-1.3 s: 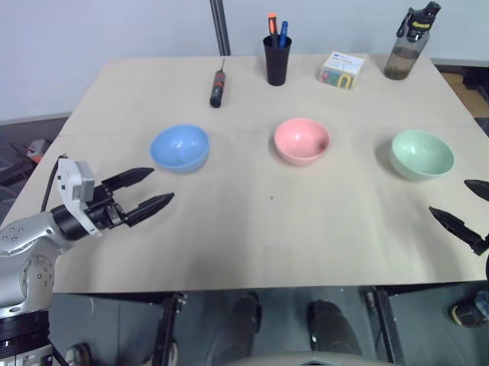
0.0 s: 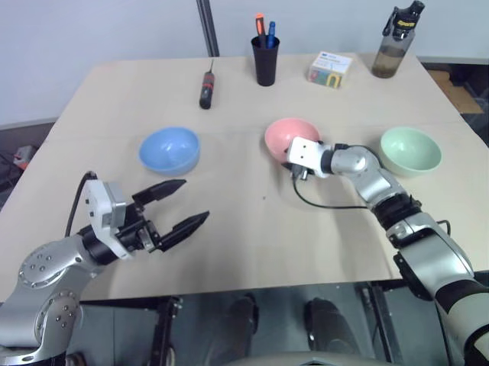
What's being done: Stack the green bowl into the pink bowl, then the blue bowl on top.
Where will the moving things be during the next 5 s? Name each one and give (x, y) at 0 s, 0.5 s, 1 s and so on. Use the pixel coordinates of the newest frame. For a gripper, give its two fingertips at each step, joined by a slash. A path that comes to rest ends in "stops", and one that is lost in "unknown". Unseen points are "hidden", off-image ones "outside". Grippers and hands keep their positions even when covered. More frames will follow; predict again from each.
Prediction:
pink bowl: (292, 140) (295, 166) (297, 172) (298, 172) (296, 172) (296, 170) stops
green bowl: (410, 151) (406, 150) (407, 150) (408, 150) (381, 134) (318, 149) (294, 165) stops
blue bowl: (170, 151) (167, 152) (168, 151) (169, 150) (166, 151) (169, 150) (173, 149) (179, 143) (194, 131) (252, 125) (293, 144)
left gripper: (186, 181)/(209, 212) (192, 177)/(215, 208) (205, 167)/(224, 201) (219, 158)/(235, 193) (218, 156)/(237, 188) (193, 148)/(221, 174) (173, 145)/(205, 169) (180, 146)/(207, 167) (200, 140)/(219, 153) (254, 143)/(263, 152) (284, 135)/(289, 160)
right gripper: (285, 151)/(281, 163) (288, 183)/(285, 194) (332, 176)/(325, 187) (386, 158)/(374, 169) (369, 148)/(356, 156) (316, 153)/(303, 177) (287, 150)/(273, 188) (291, 148)/(275, 187) (310, 156)/(292, 193) (361, 172)/(335, 207) (384, 180)/(353, 214)

